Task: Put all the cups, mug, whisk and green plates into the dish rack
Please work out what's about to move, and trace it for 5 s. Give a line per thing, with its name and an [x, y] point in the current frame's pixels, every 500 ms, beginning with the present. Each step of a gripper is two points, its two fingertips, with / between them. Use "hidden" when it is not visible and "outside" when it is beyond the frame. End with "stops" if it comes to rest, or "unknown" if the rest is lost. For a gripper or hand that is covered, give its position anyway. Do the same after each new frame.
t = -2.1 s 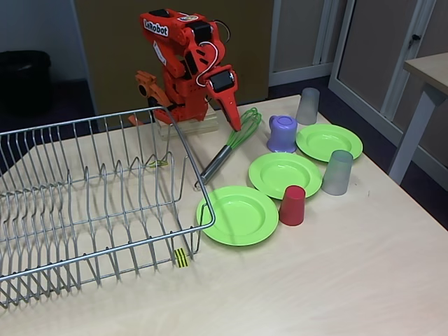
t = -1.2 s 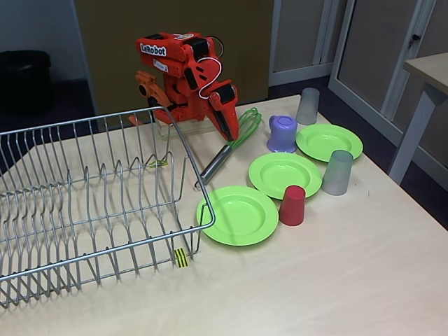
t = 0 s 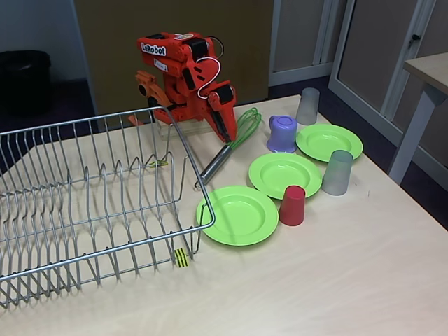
translucent grey cup: [308, 106] [308, 106] [308, 106] [308, 106] [308, 106] [308, 106] [308, 106] [308, 106] [312, 96] [316, 85] [302, 97]
gripper: [227, 144]/[227, 144] [235, 124]/[240, 123] [271, 112]/[271, 112] [302, 83]/[302, 83] [315, 76]/[318, 89] [319, 78]/[324, 93] [316, 84]/[322, 98] [311, 92]/[317, 105] [311, 95]/[314, 101] [313, 77]/[317, 82] [305, 89]/[314, 89]

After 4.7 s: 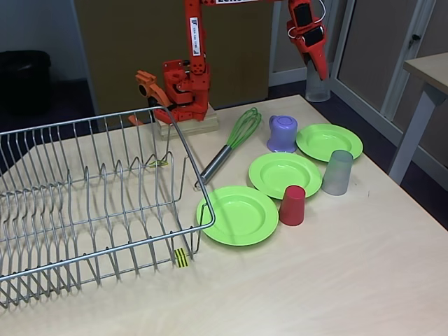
translucent grey cup: [318, 81] [266, 118] [113, 196] [76, 231] [75, 236] [74, 241] stops
gripper: [316, 73]/[322, 77] [261, 115]/[269, 113] [115, 187]/[114, 193] [79, 221]/[79, 230] [78, 228]/[78, 239] [73, 221]/[72, 242] [69, 201]/[69, 220] [175, 170]/[189, 183] [261, 171]/[279, 186] [283, 185]/[302, 201] [292, 194]/[301, 202]

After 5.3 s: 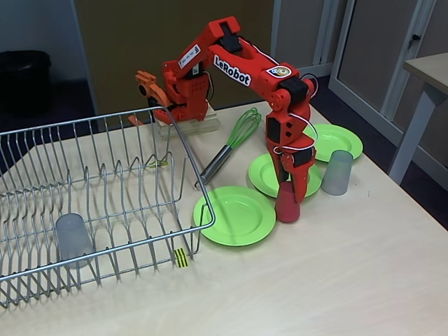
red cup: [288, 202] [237, 169] [144, 185] [129, 232] [115, 229] stops
translucent grey cup: [337, 173] [337, 173] [337, 173] [337, 173] [337, 173] [337, 173] [337, 173] [337, 173] [337, 173] [338, 172] [319, 169]
gripper: [289, 192]/[296, 198] [252, 140]/[260, 140] [141, 187]/[143, 193] [124, 223]/[125, 231] [109, 218]/[109, 227] [108, 212]/[111, 233] [153, 168]/[165, 181] [269, 143]/[286, 153] [319, 148]/[334, 160] [337, 157]/[352, 169] [342, 159]/[349, 164]

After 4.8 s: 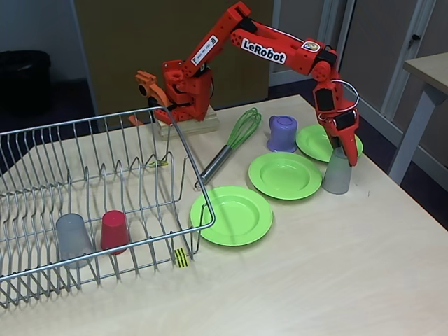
red cup: [115, 232] [115, 232] [115, 232] [115, 232] [115, 232] [115, 232] [112, 233] [109, 233] [106, 233] stops
translucent grey cup: [339, 171] [279, 164] [220, 158] [159, 185] [147, 217] [141, 234] [136, 239] [132, 241] [128, 243] stops
green plate: [285, 176] [281, 175] [277, 174] stops
gripper: [344, 158]/[351, 163] [330, 154]/[339, 158] [260, 130]/[269, 132] [156, 168]/[160, 173] [153, 203]/[158, 211] [148, 219]/[154, 228] [140, 218]/[152, 238] [148, 196]/[164, 212] [219, 131]/[237, 138] [268, 110]/[272, 124] [295, 105]/[286, 122]

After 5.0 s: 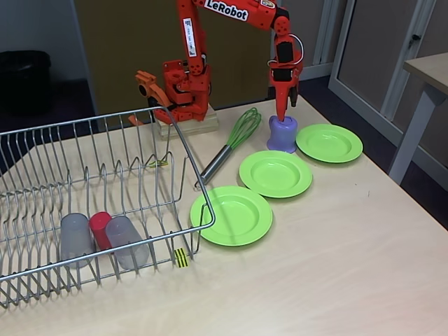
purple mug: [282, 134] [279, 134] [275, 134] [267, 112] [254, 110] [176, 133] [160, 194] [158, 216] [155, 224] [169, 232] [169, 232]
green plate: [276, 174] [276, 174] [276, 174] [279, 186] [285, 190] stops
gripper: [295, 105]/[286, 122] [297, 120]/[288, 137] [284, 126]/[281, 137] [277, 104]/[279, 113] [267, 102]/[269, 112] [185, 126]/[188, 134] [166, 182]/[170, 197] [164, 202]/[168, 219] [156, 208]/[162, 230] [159, 202]/[170, 228] [169, 158]/[183, 168]

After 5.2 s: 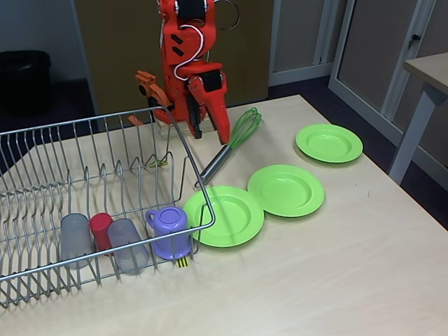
gripper: [197, 141]/[217, 148] [226, 141]/[236, 145] [227, 154]/[230, 154] [222, 161]/[227, 162] [241, 155]/[241, 155] [230, 150]/[230, 150] [211, 151]/[222, 154] [206, 158]/[220, 162] [208, 161]/[221, 165] [208, 163]/[225, 169] [221, 167]/[224, 168]

